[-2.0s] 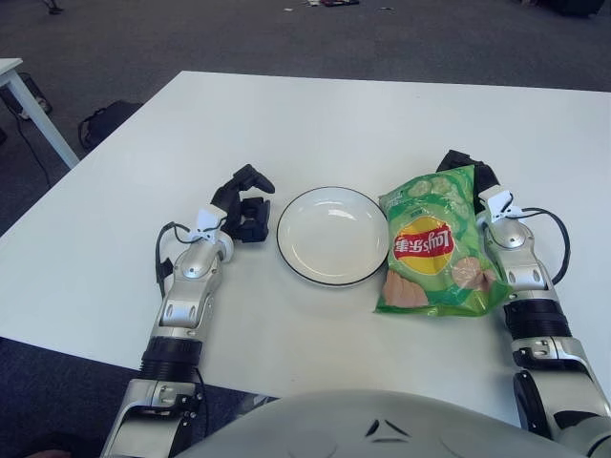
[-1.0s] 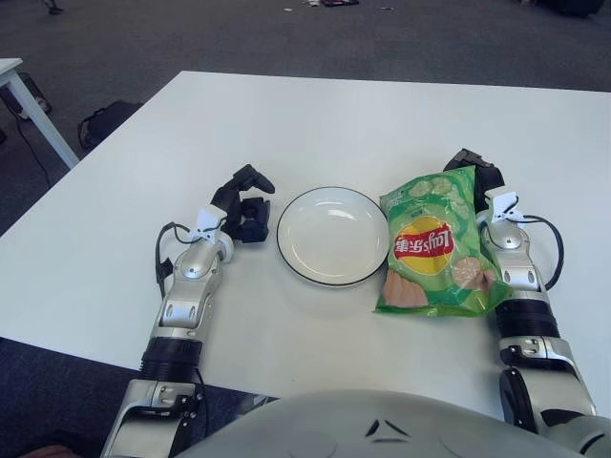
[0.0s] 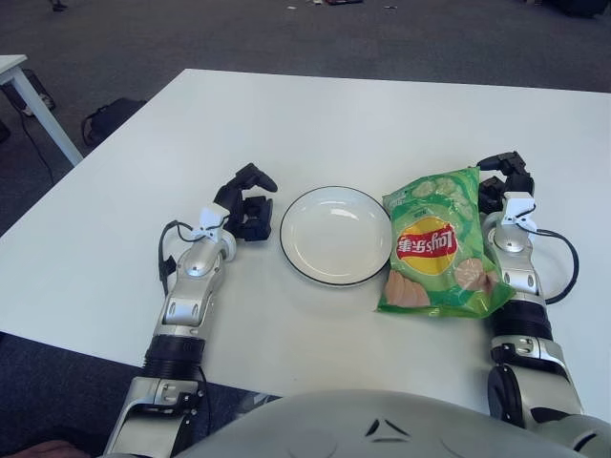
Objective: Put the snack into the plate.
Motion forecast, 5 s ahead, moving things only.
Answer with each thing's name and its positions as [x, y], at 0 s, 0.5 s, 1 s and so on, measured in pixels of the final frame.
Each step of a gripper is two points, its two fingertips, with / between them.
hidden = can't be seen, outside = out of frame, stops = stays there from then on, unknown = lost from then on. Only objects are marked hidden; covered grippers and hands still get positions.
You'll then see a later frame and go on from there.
right gripper: [475, 181]/[476, 166] [489, 179]/[501, 174] [505, 195]/[515, 170] [501, 211]/[504, 168] [495, 224]/[494, 148] [491, 231]/[490, 142] [487, 235]/[487, 140] [485, 241]/[476, 144] [484, 249]/[460, 151] [480, 242]/[445, 149] [474, 226]/[434, 139]

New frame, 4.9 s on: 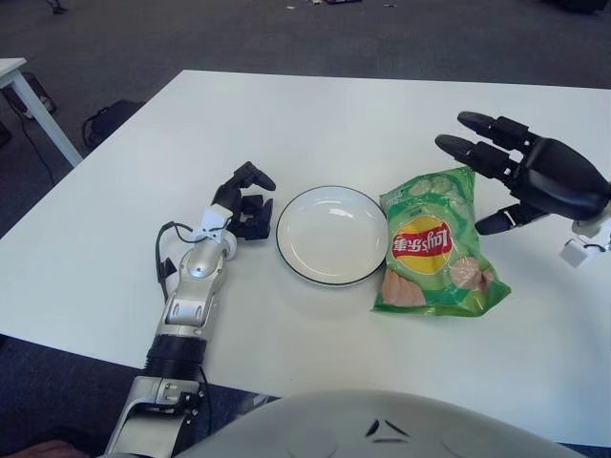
green Lay's chip bag: [433, 245] [433, 245] [433, 245] [433, 245] [433, 246] [432, 249] [432, 252] [432, 252] [446, 252] [467, 236] [468, 212]
right gripper: [475, 228]/[436, 140] [470, 219]/[425, 134] [479, 229]/[414, 156] [485, 238]/[407, 174] [484, 247]/[402, 187] [479, 260]/[392, 206] [475, 272]/[385, 223] [478, 277]/[387, 230] [476, 268]/[416, 246] [489, 245]/[441, 235] [493, 221]/[442, 210]

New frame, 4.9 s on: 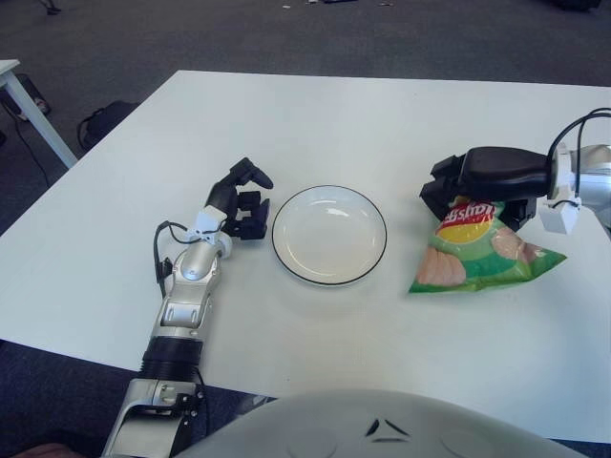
green Lay's chip bag: [473, 222] [452, 172] [413, 169] [374, 167] [351, 177] [343, 190] [343, 193] [342, 201] [344, 220] [365, 236] [365, 238]
right gripper: [496, 231]/[446, 221] [477, 183]/[425, 164] [441, 177]/[388, 158] [405, 170]/[351, 151] [385, 178]/[328, 161] [378, 191]/[320, 174] [375, 196]/[319, 179] [374, 201]/[318, 184] [379, 213]/[312, 188] [392, 222]/[308, 190] [407, 216]/[307, 176]

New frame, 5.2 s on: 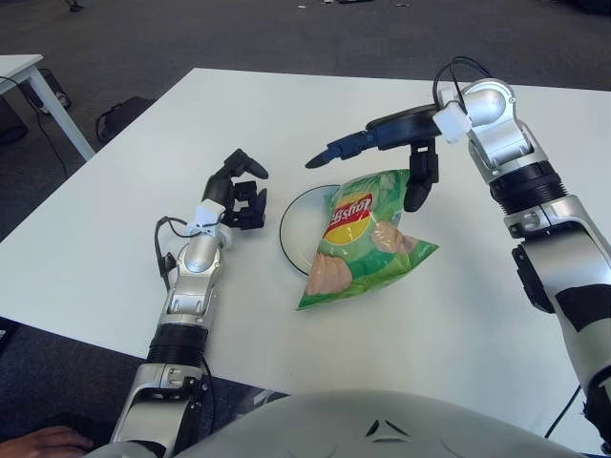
left gripper: [264, 190]/[267, 177] [264, 190]/[267, 177] [265, 190]/[267, 177] [266, 190]/[268, 178] [265, 191]/[266, 179] [263, 190]/[265, 179] [255, 187]/[258, 177] [253, 187]/[256, 178] [252, 187]/[255, 178] [248, 184]/[251, 174] [244, 180]/[246, 171]
right gripper: [410, 210]/[306, 166] [406, 202]/[303, 148] [411, 179]/[315, 122] [412, 158]/[348, 99] [408, 119]/[390, 52] [423, 107]/[427, 61] [457, 110]/[456, 87] [463, 136]/[463, 131] [455, 158]/[455, 155] [454, 169]/[457, 163] [454, 178]/[460, 172]

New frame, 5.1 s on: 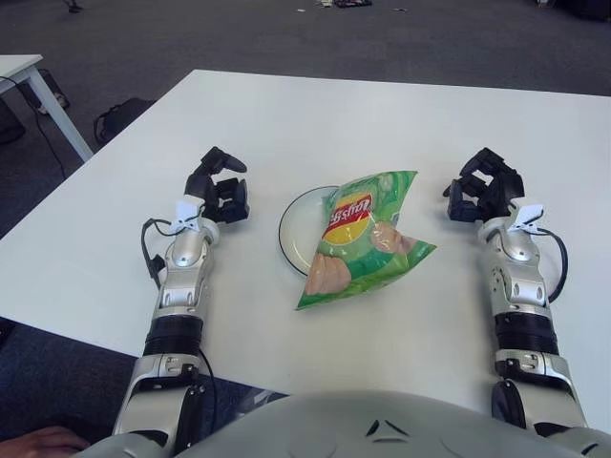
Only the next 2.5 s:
left gripper: [243, 179]/[245, 170] [243, 179]/[245, 170] [247, 181]/[250, 172] [250, 184]/[254, 175] [254, 185]/[260, 176] [259, 182]/[265, 175]
right gripper: [454, 180]/[460, 174] [457, 191]/[462, 184] [465, 191]/[470, 184] [468, 187]/[474, 178] [471, 185]/[477, 177] [476, 188]/[484, 178]

